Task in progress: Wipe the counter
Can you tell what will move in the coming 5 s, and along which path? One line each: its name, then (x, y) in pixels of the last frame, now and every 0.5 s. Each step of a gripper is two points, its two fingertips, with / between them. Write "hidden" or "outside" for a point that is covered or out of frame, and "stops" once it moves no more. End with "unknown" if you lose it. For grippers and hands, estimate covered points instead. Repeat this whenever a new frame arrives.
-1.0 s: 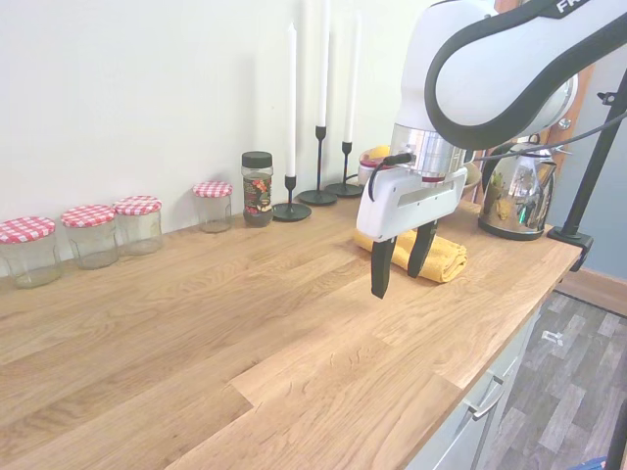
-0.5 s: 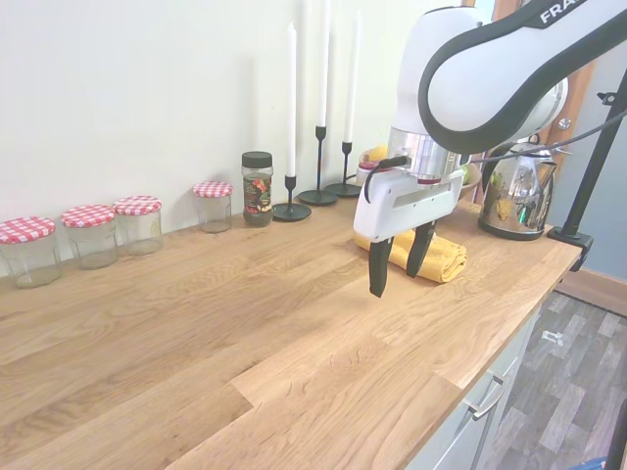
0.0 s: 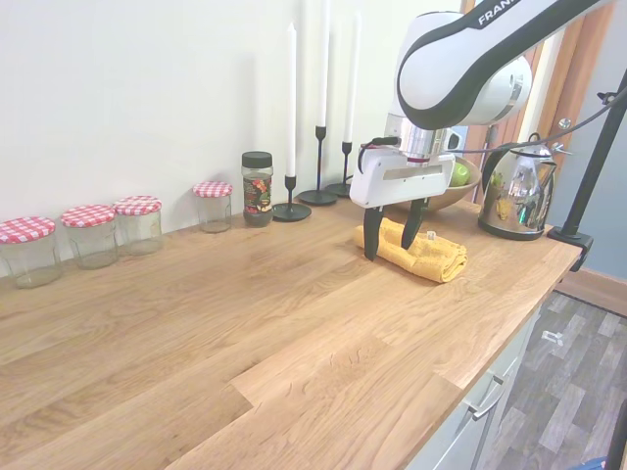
yellow folded towel: (411, 251) (411, 251) (411, 251) (411, 251) (411, 251) (411, 250) (410, 250) (409, 249) (394, 254) (364, 276) (331, 302)
robot gripper: (369, 259)/(405, 249) (380, 234)/(412, 228) (385, 229)/(417, 225) (386, 233)/(417, 229) (385, 239)/(417, 235) (386, 243)/(415, 239) (390, 243)/(410, 239) (393, 244)/(406, 239) (376, 250)/(388, 244) (343, 271)/(357, 263) (307, 296)/(322, 285)

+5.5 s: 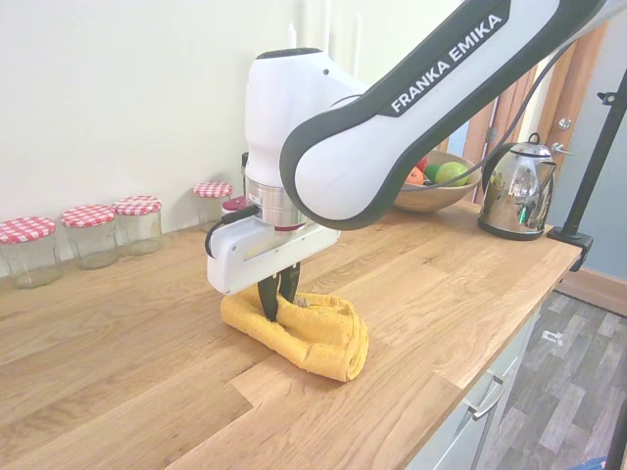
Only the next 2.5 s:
yellow folded towel: (298, 329) (346, 287) (399, 258) (420, 251) (425, 251) (426, 251)
robot gripper: (271, 321)/(287, 307) (325, 281)/(339, 271) (381, 254)/(395, 248) (402, 246)/(415, 242) (407, 246)/(422, 240) (407, 246)/(427, 239)

